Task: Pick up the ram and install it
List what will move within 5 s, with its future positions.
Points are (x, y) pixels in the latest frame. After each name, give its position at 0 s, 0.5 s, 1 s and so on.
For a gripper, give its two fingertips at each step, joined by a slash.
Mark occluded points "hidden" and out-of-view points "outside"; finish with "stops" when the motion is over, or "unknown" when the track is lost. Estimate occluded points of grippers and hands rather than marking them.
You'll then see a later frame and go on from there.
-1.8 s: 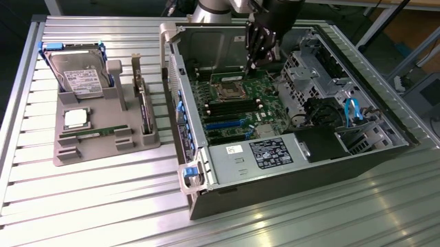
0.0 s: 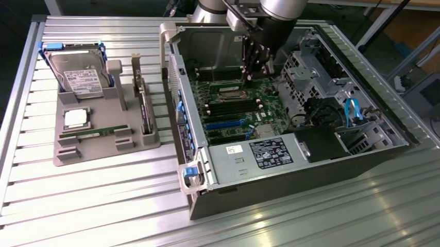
green RAM stick: (235, 87) (236, 87) (237, 87) (239, 88) (238, 91) (237, 94) (237, 97) (237, 98) stops
black robot gripper: (246, 84)/(245, 82) (247, 84)/(245, 82) (248, 84)/(247, 82) (251, 85)/(249, 82) (249, 89)/(248, 86) (248, 92)/(246, 89) (247, 95)/(246, 92) (247, 96)/(246, 93) stops

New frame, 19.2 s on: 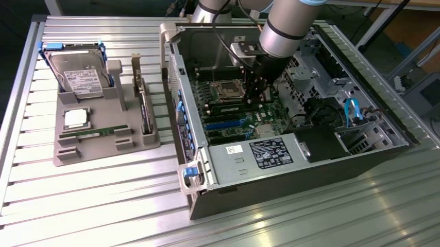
black robot gripper: (247, 107)/(245, 102) (247, 107)/(244, 101) (247, 107)/(245, 100) (249, 103)/(246, 97) (251, 99)/(248, 93) (253, 93)/(250, 87) (254, 90)/(252, 85) (255, 89)/(252, 83) (256, 87)/(253, 81) stops

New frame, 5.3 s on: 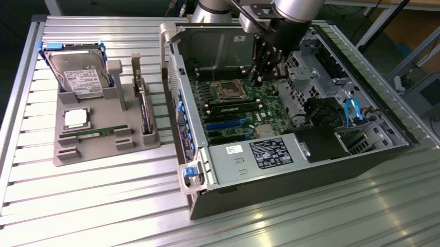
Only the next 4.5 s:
black robot gripper: (256, 84)/(254, 79) (256, 84)/(254, 79) (256, 84)/(254, 79) (256, 84)/(254, 79) (260, 84)/(257, 79) (264, 84)/(261, 78) (267, 83)/(264, 78) (270, 83)/(267, 78) (269, 86)/(266, 80) (268, 88)/(265, 82)

